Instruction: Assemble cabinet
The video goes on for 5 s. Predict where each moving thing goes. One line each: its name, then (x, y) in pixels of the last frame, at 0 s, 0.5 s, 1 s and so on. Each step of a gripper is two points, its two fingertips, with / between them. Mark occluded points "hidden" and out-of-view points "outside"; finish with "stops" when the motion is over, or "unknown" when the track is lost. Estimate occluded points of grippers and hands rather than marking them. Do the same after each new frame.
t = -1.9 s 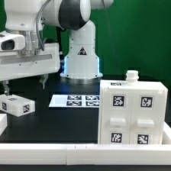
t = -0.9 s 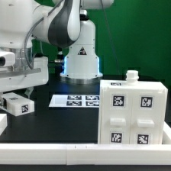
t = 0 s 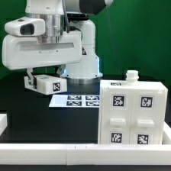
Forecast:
white rectangular cabinet top: (45, 84) (62, 68) (75, 59) (94, 48) (103, 47) (131, 48) (137, 57) (136, 66) (135, 70) (133, 74) (131, 74)
gripper: (34, 84)/(54, 81) (49, 67)/(72, 66) (59, 59)/(83, 59) (79, 39)/(107, 40) (88, 45)/(116, 46) (111, 42)/(142, 44) (118, 51)/(148, 52) (119, 61)/(149, 63) (118, 69)/(148, 70) (117, 69)/(147, 71) (117, 69)/(146, 73)

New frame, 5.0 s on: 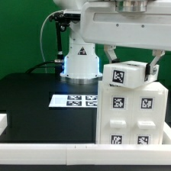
white rectangular cabinet top: (131, 74) (133, 74) (139, 75) (139, 75) (137, 75) stops
white cabinet body with doors: (131, 118) (133, 118) (136, 119) (137, 118) (136, 118) stops
gripper: (117, 69)/(146, 73) (121, 68)/(145, 74) (131, 69)/(139, 75) (137, 70)/(135, 76) (137, 58)/(146, 62) (128, 56)/(157, 59) (132, 60)/outside (129, 64)/(167, 59) (129, 63)/(152, 59) (129, 75)/(142, 70) (127, 74)/(144, 72)

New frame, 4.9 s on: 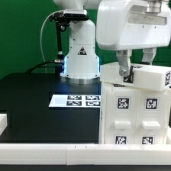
white rectangular cabinet top: (136, 76) (142, 77) (142, 77) (143, 77) stops
white cabinet body with doors: (135, 118) (138, 118) (140, 118) (142, 118) stops
gripper: (128, 74)/(143, 71) (125, 74)/(152, 73) (124, 73)/(155, 75) (133, 72)/(156, 76) (138, 72)/(150, 77) (144, 73)/(145, 78) (138, 61)/(164, 65) (126, 61)/(169, 61) (121, 66)/(165, 62) (128, 62)/(158, 58) (133, 69)/(145, 64)

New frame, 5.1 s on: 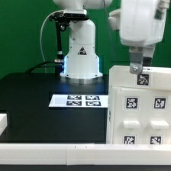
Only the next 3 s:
gripper: (137, 73)/(145, 67) (134, 76)/(145, 71) (132, 73)/(154, 73) (129, 72)/(159, 74) (134, 70)/(159, 76) (138, 70)/(155, 76) (145, 70)/(147, 76)

